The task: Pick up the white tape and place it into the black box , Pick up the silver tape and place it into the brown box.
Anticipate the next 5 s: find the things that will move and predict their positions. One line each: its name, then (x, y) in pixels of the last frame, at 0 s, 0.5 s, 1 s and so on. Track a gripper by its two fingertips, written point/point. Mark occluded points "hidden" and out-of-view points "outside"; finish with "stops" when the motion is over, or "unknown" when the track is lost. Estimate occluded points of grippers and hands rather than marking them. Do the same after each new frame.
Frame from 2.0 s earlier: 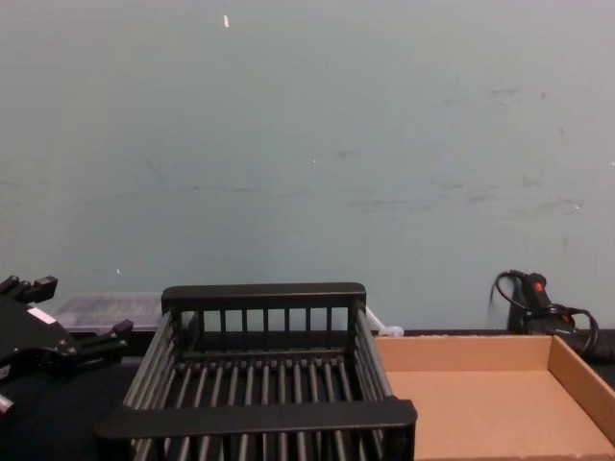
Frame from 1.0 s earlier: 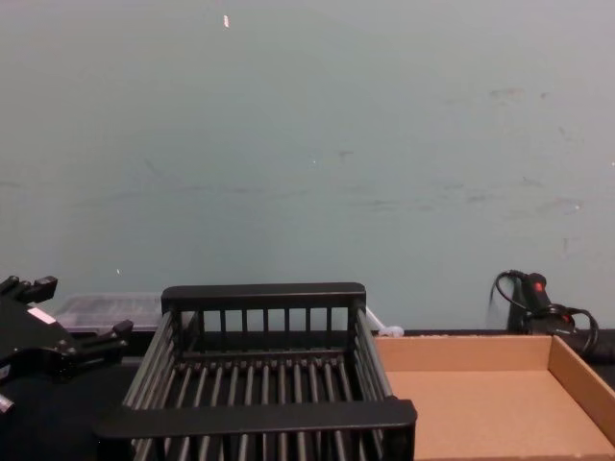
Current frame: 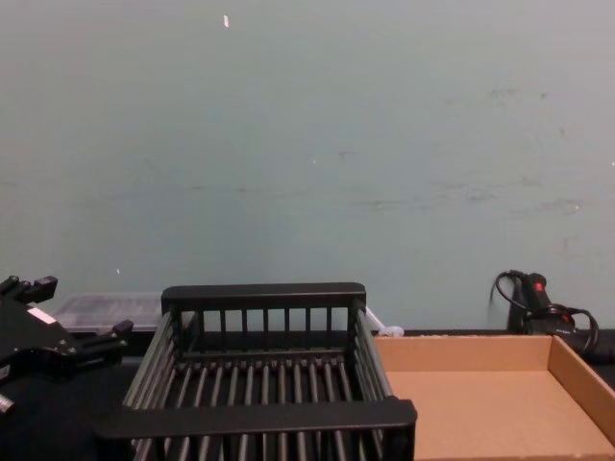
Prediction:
white tape roll: hidden hidden (574, 451) (531, 408) (482, 360) (425, 342) (378, 335) (345, 337) (334, 350) (323, 363) (325, 370)
right gripper: outside outside (599, 431)/(605, 424) (549, 375)/(557, 366) (500, 328)/(509, 321) (443, 312)/(453, 304) (396, 306)/(406, 297) (365, 302)/(375, 291) (358, 303)/(368, 288) (351, 304)/(360, 284) (339, 307)/(363, 280)

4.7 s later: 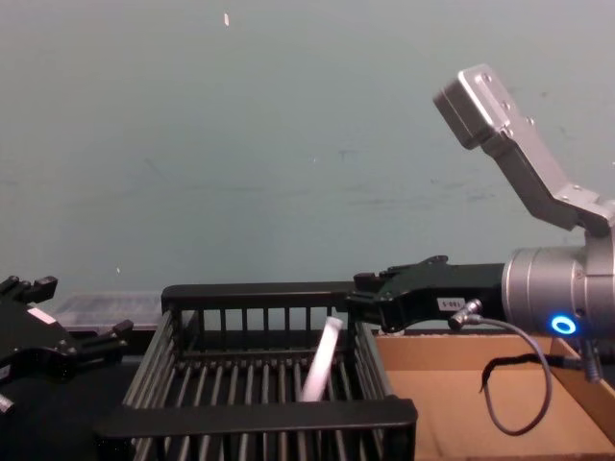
white tape roll: (319, 368) (329, 372) (338, 376) stops
right gripper: (348, 304)/(357, 282) (334, 309)/(366, 278) (320, 313)/(375, 274) (349, 303)/(405, 262) (414, 349)/(466, 301) (449, 432)/(498, 368) (451, 453)/(487, 434) outside outside outside outside

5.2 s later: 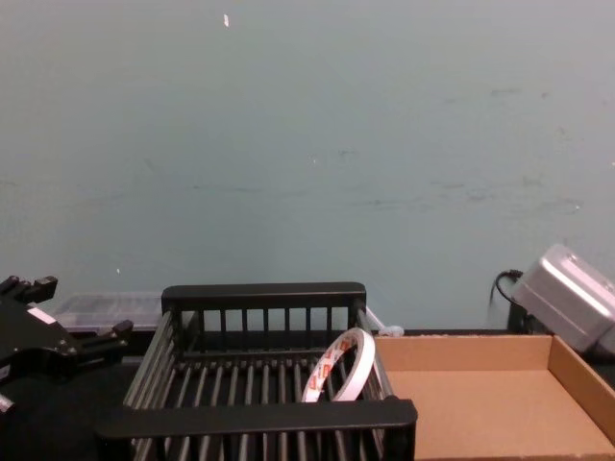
silver tape roll: hidden hidden hidden hidden hidden hidden (531, 368) (531, 368) (529, 369) (532, 407) (532, 423)
right gripper: outside outside outside outside outside outside (536, 348)/(546, 340) (535, 348)/(545, 340) (534, 349)/(544, 341) (520, 353)/(558, 333) (512, 355)/(568, 329)

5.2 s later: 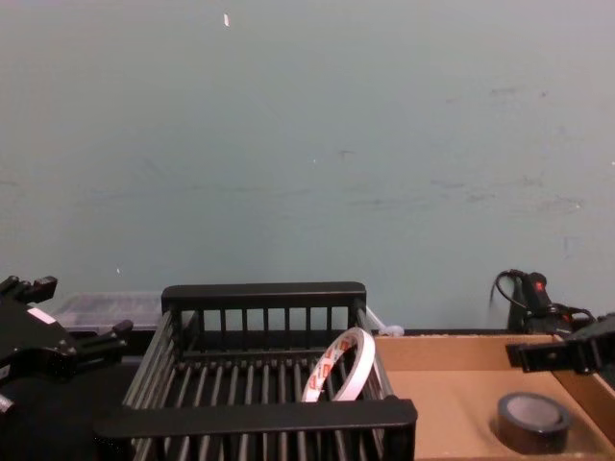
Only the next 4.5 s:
right gripper: (510, 355)/(571, 327) (534, 324)/(598, 313) (577, 357)/(613, 335) (581, 366)/(613, 342) stops

